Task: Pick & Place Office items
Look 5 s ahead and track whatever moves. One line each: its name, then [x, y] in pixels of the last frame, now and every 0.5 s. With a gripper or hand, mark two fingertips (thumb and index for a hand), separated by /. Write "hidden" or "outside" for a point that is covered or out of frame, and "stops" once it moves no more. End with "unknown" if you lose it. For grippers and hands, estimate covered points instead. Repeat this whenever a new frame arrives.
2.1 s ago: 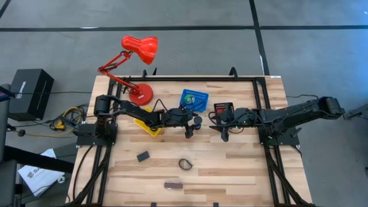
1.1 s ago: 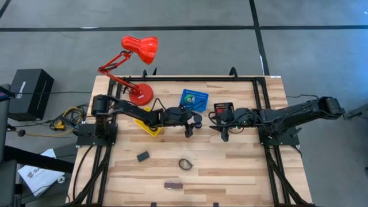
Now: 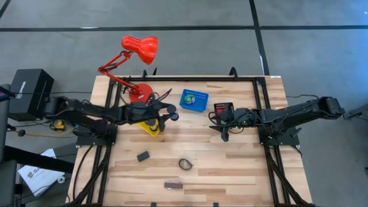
dark bottle with black cap: [173, 113] [165, 113] [163, 114] [161, 116] [159, 118] [157, 120] stops
robot's left gripper: [173, 105]/[176, 113] [165, 106]/[168, 113] [162, 108]/[166, 114] [159, 108]/[162, 115] [157, 113]/[160, 120] stops

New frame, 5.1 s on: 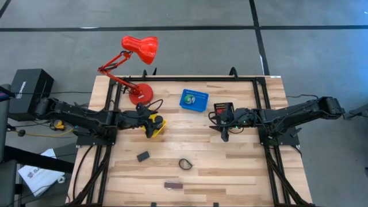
passerby's hand: outside outside outside [329, 151]/[328, 156] [328, 49]/[325, 53] [308, 32]/[307, 37] outside outside outside outside outside
robot's left gripper: [158, 112]/[162, 121] [159, 116]/[161, 120] [158, 121]/[158, 121] [157, 121]/[157, 122] [156, 120]/[156, 120] [158, 122]/[158, 122] stops
robot's right gripper: [209, 126]/[210, 119] [209, 126]/[210, 119] [209, 126]/[210, 119] [209, 126]/[210, 119] [209, 126]/[210, 119] [208, 125]/[210, 118] [205, 121]/[207, 113] [190, 139]/[188, 130] [186, 161]/[184, 153] [183, 164]/[181, 156] [181, 161]/[181, 157]

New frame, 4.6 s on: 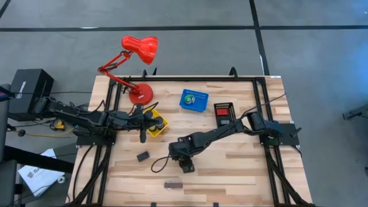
coiled black cable: [185, 164] [185, 163] [186, 148] [189, 133] [193, 117] [195, 105] [196, 103] hidden hidden hidden hidden
robot's right gripper: [182, 164]/[181, 156] [180, 157]/[180, 155] [186, 142]/[186, 142] [195, 101]/[195, 101] [200, 94]/[201, 93] [200, 99]/[201, 98] [198, 99]/[200, 96] [188, 99]/[191, 93] stops

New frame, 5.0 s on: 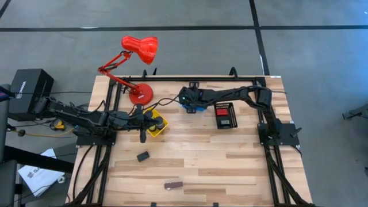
robot's left gripper: [159, 122]/[159, 122] [159, 122]/[159, 122] [159, 122]/[159, 122] [159, 122]/[159, 122] [159, 122]/[159, 122] [159, 122]/[159, 122] [159, 122]/[159, 122] [159, 122]/[159, 122] [159, 122]/[159, 122] [159, 121]/[159, 121] [159, 129]/[159, 129]
robot's right gripper: [187, 98]/[188, 92] [186, 97]/[186, 96] [187, 96]/[187, 96] [194, 96]/[194, 96] [199, 96]/[199, 96] [198, 98]/[199, 95] [198, 101]/[201, 96] [200, 114]/[201, 108] [198, 136]/[198, 130] [188, 153]/[188, 146] [200, 154]/[199, 148]

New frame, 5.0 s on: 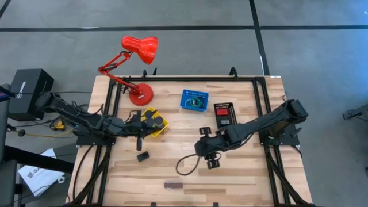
small dark gray box: [143, 156] [143, 156] [143, 156] [144, 157] [145, 158] [146, 159] [145, 159] [145, 158] [152, 156] [163, 149] [170, 138]
robot's left gripper: [159, 129]/[159, 129] [164, 135]/[164, 135] [166, 136]/[166, 137] [157, 143]/[158, 151] [145, 147]/[147, 154] [144, 153]/[145, 160] [147, 156]/[148, 163] [147, 157]/[147, 162] [149, 157]/[149, 159] [166, 151]/[166, 153] [173, 138]/[173, 141]
robot's right gripper: [200, 154]/[199, 148] [202, 141]/[202, 134] [196, 134]/[196, 128] [189, 134]/[190, 128] [183, 133]/[184, 125] [183, 134]/[184, 125] [184, 134]/[185, 126] [184, 134]/[185, 126] [184, 135]/[185, 126] [185, 146]/[184, 137] [175, 145]/[175, 137]

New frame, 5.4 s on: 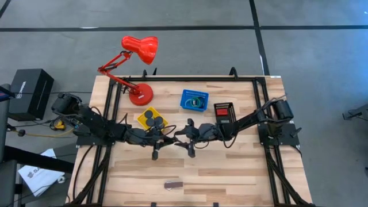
small dark gray box: [171, 140] [171, 141] [171, 140] [172, 140] [172, 140] [177, 140] [185, 139] hidden hidden hidden hidden
robot's right gripper: [174, 144]/[174, 136] [173, 142]/[174, 133] [172, 143]/[172, 136] [172, 142]/[172, 137] [172, 141]/[172, 138] [173, 142]/[174, 139] [184, 141]/[184, 138] [215, 119]/[216, 117] [226, 119]/[228, 118] [225, 118]/[228, 115] [223, 118]/[228, 114]

